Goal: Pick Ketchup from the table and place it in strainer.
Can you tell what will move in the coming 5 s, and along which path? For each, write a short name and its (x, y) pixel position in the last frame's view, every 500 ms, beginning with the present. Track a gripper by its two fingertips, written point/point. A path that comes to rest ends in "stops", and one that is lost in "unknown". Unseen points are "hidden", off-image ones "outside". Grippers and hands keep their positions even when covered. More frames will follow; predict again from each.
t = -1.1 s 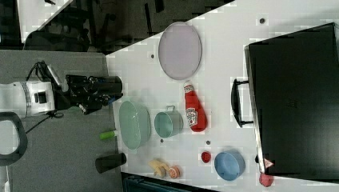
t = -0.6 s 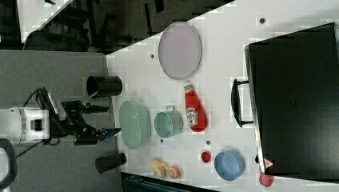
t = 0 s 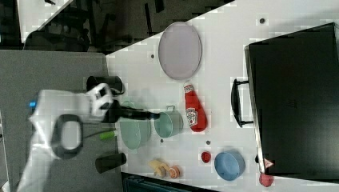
red ketchup bottle: (194, 108) (194, 108) (194, 108) (195, 107) (194, 106) (166, 104) (135, 100) (118, 110) (115, 121) (126, 123) (135, 125)
black robot gripper: (160, 116)/(144, 111) (175, 111)/(159, 111) (190, 107)/(175, 112) (205, 114)/(190, 118) (201, 115)/(188, 117) (174, 114)/(161, 113) (145, 111)/(132, 109) (127, 119)/(116, 119) (122, 130)/(112, 130) (129, 132)/(120, 132) (131, 129)/(122, 131)

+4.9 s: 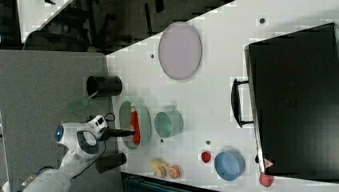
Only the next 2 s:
black robot gripper: (135, 133)/(126, 133) (122, 120)/(114, 123) (124, 121)/(115, 114) (127, 122)/(116, 104) (129, 123)/(117, 98)

